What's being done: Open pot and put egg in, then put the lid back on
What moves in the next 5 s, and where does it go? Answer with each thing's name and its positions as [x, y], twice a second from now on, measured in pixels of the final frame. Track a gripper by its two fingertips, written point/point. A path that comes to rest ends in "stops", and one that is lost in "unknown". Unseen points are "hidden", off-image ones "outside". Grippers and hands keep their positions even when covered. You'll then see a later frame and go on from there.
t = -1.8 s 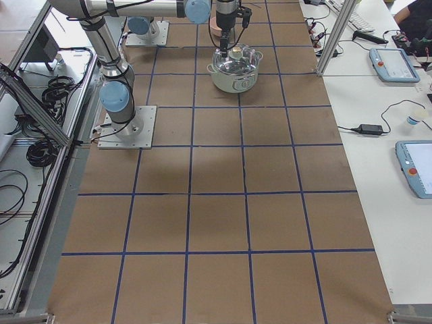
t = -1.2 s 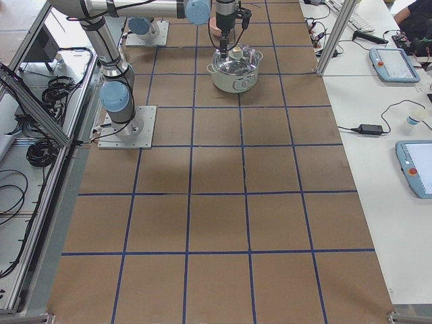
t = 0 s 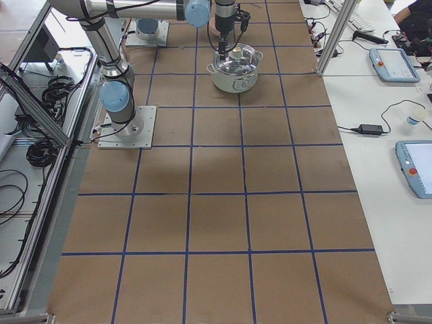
robot's left gripper: [218, 0]/[217, 8] [220, 8]/[218, 16] [223, 14]/[219, 22] [225, 15]/[219, 23] [226, 16]/[219, 23] [225, 18]/[216, 25] [224, 20]/[214, 25] [224, 21]/[214, 26] stops
robot's right gripper: [225, 46]/[223, 59] [227, 45]/[224, 58] [228, 45]/[225, 58] [228, 43]/[226, 57] [231, 43]/[229, 57] [239, 39]/[237, 53] [235, 39]/[234, 52] [233, 44]/[233, 56] [235, 48]/[235, 55] [239, 47]/[240, 54] [238, 44]/[238, 51]

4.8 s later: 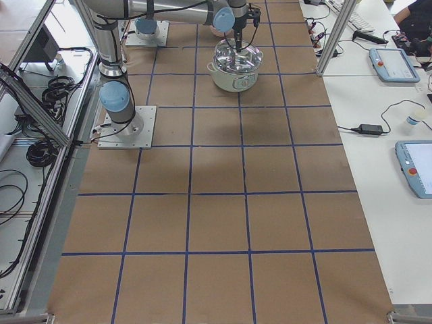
glass pot lid: [238, 55] [238, 57] [238, 63] [238, 69] [238, 70] stops
robot's left gripper: [225, 24]/[213, 26] [226, 25]/[213, 27] [227, 26]/[214, 27] [225, 28]/[216, 29] [225, 29]/[216, 30] [223, 30]/[217, 31] [224, 29]/[218, 30] [227, 21]/[221, 23] [234, 12]/[228, 15] [240, 20]/[236, 24] [240, 36]/[238, 41]
robot's right gripper: [239, 45]/[239, 52] [238, 45]/[238, 52] [241, 53]/[241, 61] [238, 58]/[238, 65] [237, 59]/[237, 66] stops

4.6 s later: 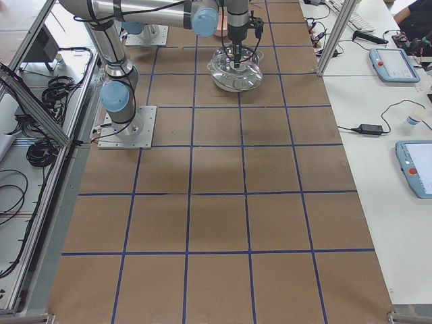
glass pot lid: [237, 72] [236, 73] [237, 74] [237, 74] [237, 75] [237, 72] [237, 62] [237, 52] stops
robot's left gripper: [241, 21]/[237, 26] [240, 38]/[238, 43] [237, 48]/[235, 54] [237, 50]/[236, 57] [240, 42]/[237, 52] [239, 16]/[238, 27] outside outside outside stops
robot's right gripper: [236, 60]/[237, 67] [236, 61]/[237, 68] [236, 62]/[237, 69] [236, 63]/[237, 70] [237, 65]/[237, 72] [237, 61]/[237, 69] [235, 50]/[235, 57] [235, 38]/[235, 45] [238, 38]/[238, 45] [239, 37]/[239, 44] [236, 39]/[237, 46]

